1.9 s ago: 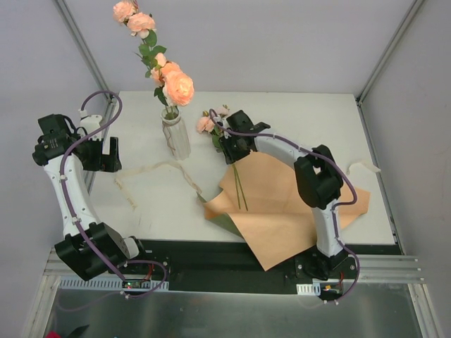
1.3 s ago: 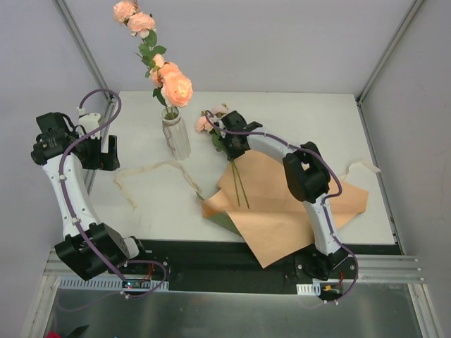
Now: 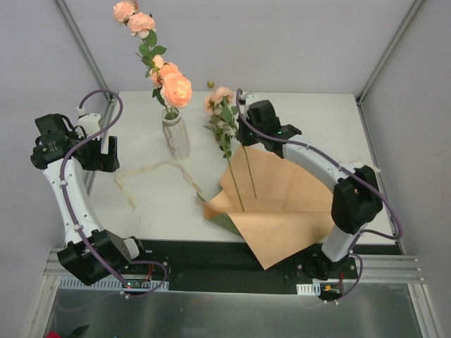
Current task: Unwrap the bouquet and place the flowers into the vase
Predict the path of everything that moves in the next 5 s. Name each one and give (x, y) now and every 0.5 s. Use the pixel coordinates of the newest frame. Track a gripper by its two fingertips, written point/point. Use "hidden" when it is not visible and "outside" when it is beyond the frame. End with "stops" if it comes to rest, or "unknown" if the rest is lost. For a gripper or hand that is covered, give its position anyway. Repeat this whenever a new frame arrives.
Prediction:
peach flower stem with green bud: (230, 131) (219, 57) (184, 37) (176, 42) (151, 65) (141, 92) (144, 98) stops
pale pink flower stem: (225, 150) (222, 151) (222, 151) (222, 151) (222, 151) (222, 151) (222, 151) (222, 151) (222, 151) (222, 139) (224, 116)
tall leafy peach rose stem: (147, 55) (147, 55) (147, 55) (147, 55) (148, 55) (155, 55) (161, 55) stops
large orange peony stem: (171, 92) (171, 92) (171, 92) (171, 92) (162, 96) (146, 103) (159, 99) stops
robot's right gripper: (239, 136)/(239, 136) (225, 29)/(226, 29) (182, 41)/(182, 40) (175, 51)/(176, 50) (161, 91)/(166, 86) (175, 87)/(190, 76) (212, 126)/(231, 116) (220, 149)/(238, 138) (219, 155)/(231, 149) (219, 139)/(221, 139) (231, 91)/(232, 91)

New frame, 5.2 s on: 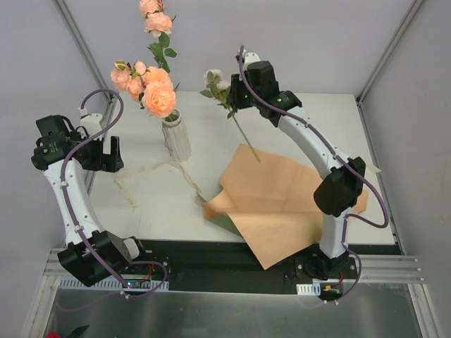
pale pink flower stem: (227, 105) (215, 153) (215, 154) (215, 152) (213, 147) (225, 108) (203, 69) (183, 46) (174, 58) (173, 85) (175, 93)
large orange peony stem: (159, 98) (159, 98) (159, 98) (159, 98) (159, 98) (159, 98) (159, 98) (159, 98) (156, 98) (148, 97) (149, 98)
robot's left gripper: (95, 160)/(122, 164) (96, 162)/(123, 165) (95, 162)/(122, 166) (94, 162)/(121, 166) (93, 162)/(120, 167) (93, 162)/(120, 167) (92, 160)/(119, 165) (94, 160)/(121, 164) (96, 163)/(123, 167) (98, 162)/(125, 165) (104, 167)/(130, 170)
robot's right gripper: (228, 100)/(233, 99) (227, 155)/(243, 149) (210, 167)/(223, 160) (217, 168)/(227, 163) (220, 164)/(220, 164) (227, 123)/(228, 123) (211, 37)/(211, 37) (180, 46)/(180, 46) (168, 65)/(168, 65) (171, 114)/(189, 100) (216, 123)/(240, 111)

